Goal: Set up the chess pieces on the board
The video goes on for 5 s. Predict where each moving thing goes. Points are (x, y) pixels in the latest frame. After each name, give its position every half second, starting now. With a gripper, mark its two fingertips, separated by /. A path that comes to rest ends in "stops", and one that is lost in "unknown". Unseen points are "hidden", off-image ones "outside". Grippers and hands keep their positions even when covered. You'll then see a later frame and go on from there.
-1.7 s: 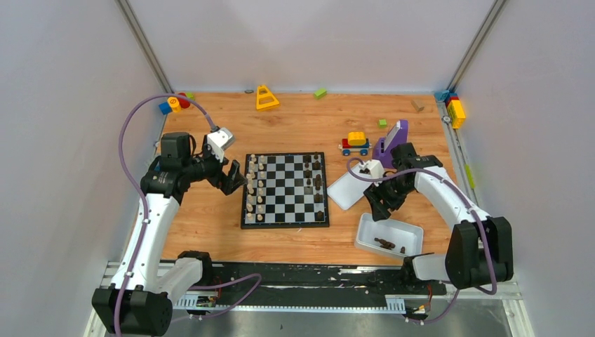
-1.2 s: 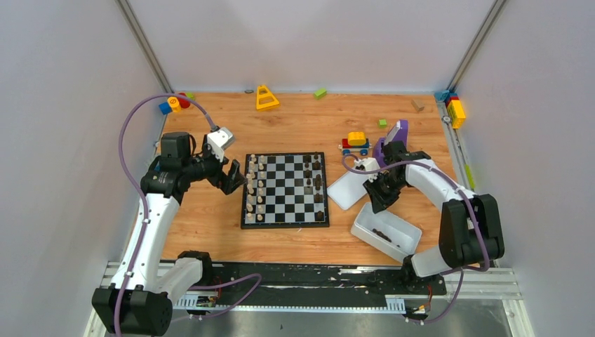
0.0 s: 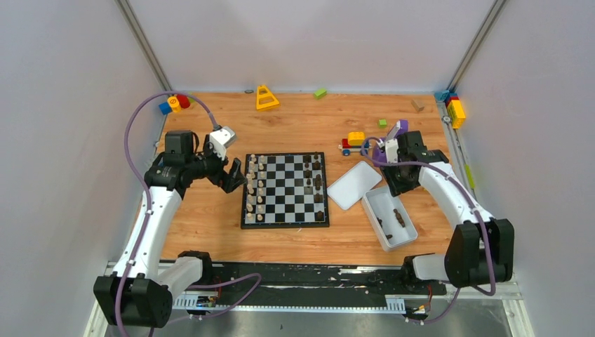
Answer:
tall dark chess piece: (399, 218) (399, 218) (400, 218) (401, 219) (399, 219) hidden hidden (333, 186) stops
robot's left gripper: (229, 163)/(246, 179) (228, 162)/(245, 179) (229, 162)/(246, 179) (230, 163)/(247, 180) (229, 162)/(246, 180) (232, 163)/(248, 180) (261, 152)/(271, 171) (308, 157)/(310, 178) (327, 164)/(325, 180) (328, 173)/(326, 182) (327, 177)/(326, 181)
robot's right gripper: (392, 194)/(401, 190) (388, 212)/(395, 208) (391, 223)/(398, 216) (394, 221)/(402, 215) (397, 220)/(400, 217) (389, 201)/(392, 198) (362, 182)/(364, 179) (329, 186)/(330, 182) stops

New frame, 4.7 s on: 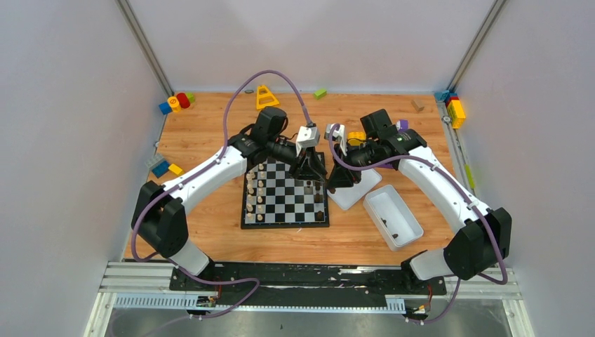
tall dark chess piece: (332, 188) (332, 188) (346, 196) (359, 187) (359, 187) (359, 189) (359, 189) (359, 189) (354, 175) (345, 146) (341, 129)
robot's left gripper: (327, 175)/(326, 182) (326, 179)/(326, 180) (310, 167)/(310, 169) (307, 179)/(307, 181) (311, 186)/(311, 187) (311, 188)/(311, 189) (311, 189)/(311, 190) (311, 187)/(311, 192) (307, 169)/(311, 189) (315, 141)/(324, 160) (337, 123)/(348, 135)
robot's right gripper: (327, 186)/(328, 183) (328, 186)/(328, 183) (341, 194)/(342, 191) (354, 183)/(356, 181) (354, 184)/(356, 181) (354, 185)/(356, 182) (354, 185)/(356, 182) (354, 185)/(356, 182) (352, 182)/(354, 179) (344, 133)/(347, 131) (339, 122)/(341, 122)

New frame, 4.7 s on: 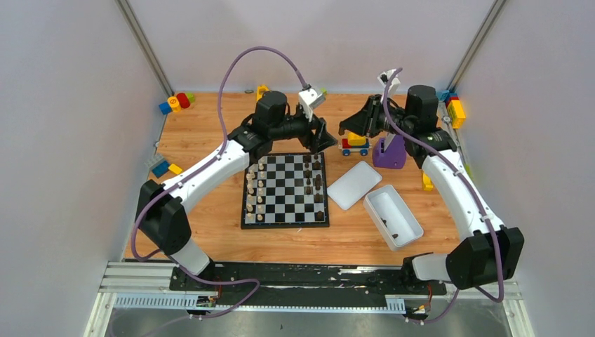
tall dark chess piece: (341, 130) (340, 128) (340, 128) (341, 142) (341, 150) hidden hidden hidden (341, 151) stops
robot's left gripper: (327, 127)/(339, 142) (339, 126)/(348, 135) (342, 131)/(343, 131) (332, 149)/(332, 149) (326, 163)/(326, 163) (326, 166)/(326, 166) (327, 167)/(327, 167) (326, 166)/(326, 168) (316, 139)/(322, 162) (337, 143)/(338, 158) (342, 150)/(342, 159)
robot's right gripper: (341, 123)/(343, 123) (339, 120)/(341, 120) (339, 120)/(341, 121) (342, 130)/(348, 128) (337, 151)/(339, 148) (330, 160)/(332, 157) (328, 163)/(329, 162) (328, 164)/(329, 163) (343, 152)/(344, 151) stops

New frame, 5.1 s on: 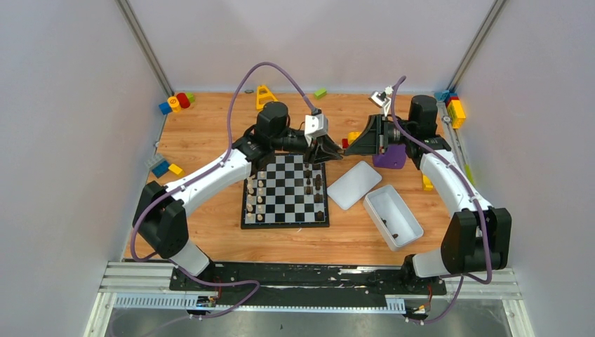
tall dark chess piece: (341, 152) (341, 152) (339, 154) (330, 162) hidden hidden hidden (318, 205) stops
robot's left gripper: (343, 152)/(343, 158) (342, 154)/(342, 157) (341, 156)/(341, 157) (326, 166)/(326, 168) (314, 184)/(314, 186) (316, 197)/(316, 199) (313, 207)/(313, 208) stops
robot's right gripper: (345, 150)/(345, 150) (345, 151)/(345, 150) (345, 152)/(345, 151) (360, 146)/(360, 145) (382, 148)/(384, 146) (394, 148)/(396, 146) stops

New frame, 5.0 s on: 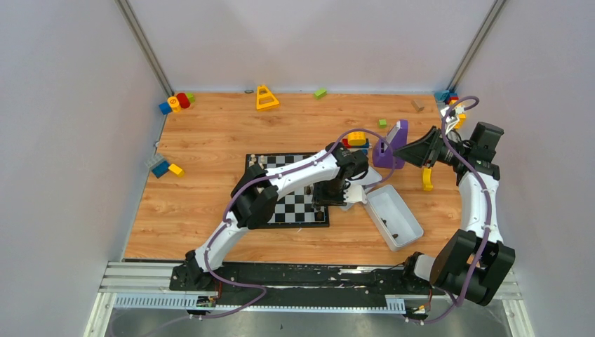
white rectangular tray: (393, 218) (393, 218) (393, 218) (394, 217) (399, 215) (411, 213) stops
dark chess pawn: (384, 222) (384, 222) (384, 222) (384, 221) (389, 218) (400, 215) (399, 216) (399, 217) (400, 218) (409, 214) (408, 209)
robot's left gripper: (315, 204)/(315, 209) (315, 202)/(315, 208) (307, 189)/(307, 201) (299, 173)/(301, 189) (286, 162)/(291, 182) (285, 161)/(289, 181) (284, 161)/(289, 181) (283, 162)/(288, 182) (282, 162)/(287, 182) stops
robot's right gripper: (394, 151)/(395, 149) (394, 152)/(396, 150) (396, 176)/(405, 172) (395, 195)/(404, 192) (405, 196)/(410, 195) (428, 194)/(441, 193) (403, 207)/(412, 201) (398, 213)/(404, 208) (398, 213)/(401, 211) (403, 208)/(405, 207) (404, 193)/(406, 192)

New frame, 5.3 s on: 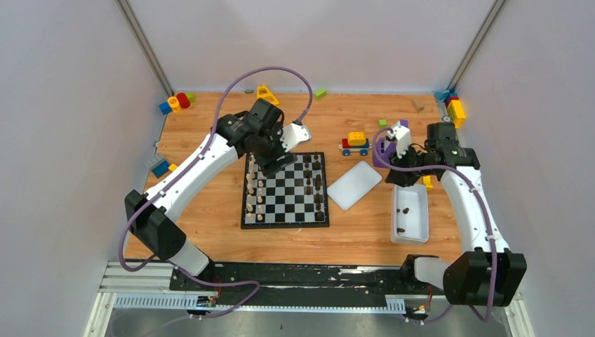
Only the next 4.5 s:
robot's left gripper: (269, 152)/(278, 172) (238, 139)/(255, 158) (224, 135)/(247, 154) (223, 134)/(245, 152) (223, 134)/(246, 153) (223, 134)/(246, 153) (223, 134)/(246, 153) (226, 135)/(248, 154) (236, 138)/(256, 158) (238, 139)/(257, 159)
robot's right gripper: (387, 180)/(389, 178) (336, 188)/(337, 186) (308, 193)/(308, 191) (307, 195)/(308, 193) (308, 197)/(309, 195) (307, 199)/(308, 197) (308, 204)/(311, 196) (315, 185)/(319, 174) (399, 193)/(411, 187) (408, 208)/(417, 206)

